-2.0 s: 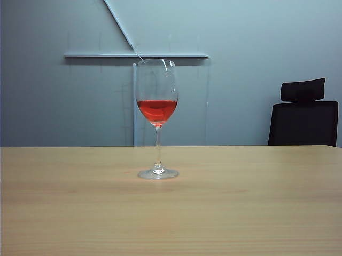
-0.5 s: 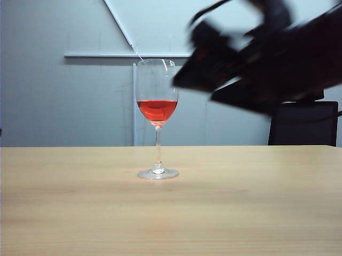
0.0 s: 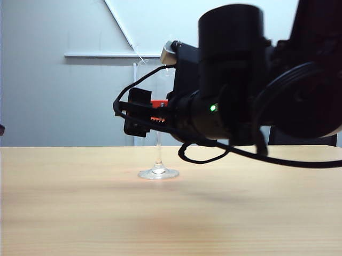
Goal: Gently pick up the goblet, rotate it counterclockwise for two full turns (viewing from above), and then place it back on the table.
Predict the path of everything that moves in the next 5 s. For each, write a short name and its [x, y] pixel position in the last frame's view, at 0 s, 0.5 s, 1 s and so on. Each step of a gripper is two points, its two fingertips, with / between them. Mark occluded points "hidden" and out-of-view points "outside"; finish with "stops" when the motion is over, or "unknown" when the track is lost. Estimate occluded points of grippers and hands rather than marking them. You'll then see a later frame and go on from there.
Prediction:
goblet with red liquid: [158, 118] [158, 118] [158, 118] [158, 118] [157, 118] [156, 115] [159, 109] [166, 90] [162, 83] [147, 83] [170, 91]
robot's left gripper: [5, 131]/[5, 131] [5, 129]/[5, 129] [5, 129]/[5, 129] [5, 129]/[5, 129] [5, 129]/[5, 129] [5, 129]/[5, 129] [5, 121]/[5, 121] [4, 111]/[4, 111] [3, 102]/[3, 102] stops
robot's right gripper: [135, 120]/[175, 127] [136, 137]/[173, 141] [146, 133]/[172, 137] [149, 134]/[164, 136] [153, 135]/[158, 136] [152, 135]/[154, 135] [154, 131]/[157, 132] [157, 109]/[160, 110] [160, 102]/[162, 102] [144, 108]/[147, 107] [164, 106]/[167, 107]

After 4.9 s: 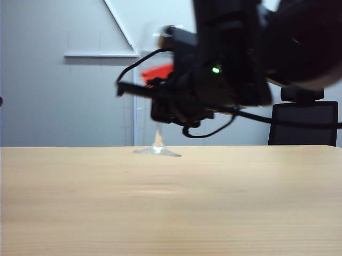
goblet with red liquid: [161, 90] [195, 95] [163, 79] [134, 69] [139, 70] [157, 93] [166, 109] [166, 117] stops
robot's left gripper: [3, 102]/[3, 102] [3, 102]/[3, 102] [1, 92]/[1, 92] [1, 92]/[1, 92] [1, 91]/[1, 91] [1, 91]/[1, 91] [0, 87]/[0, 87] outside outside outside outside
robot's right gripper: [155, 112]/[158, 113] [181, 114]/[184, 115] [157, 98]/[160, 98] [132, 91]/[135, 91] [132, 98]/[136, 98] [159, 124]/[161, 124] [161, 134]/[164, 134] [160, 137]/[162, 137] [156, 133]/[164, 133] [175, 130]/[201, 129] [229, 51]/[241, 53]

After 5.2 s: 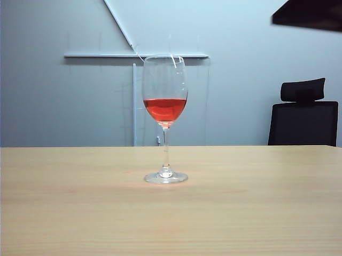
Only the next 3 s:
robot's right gripper: [276, 16]/[277, 16] outside outside outside outside outside outside

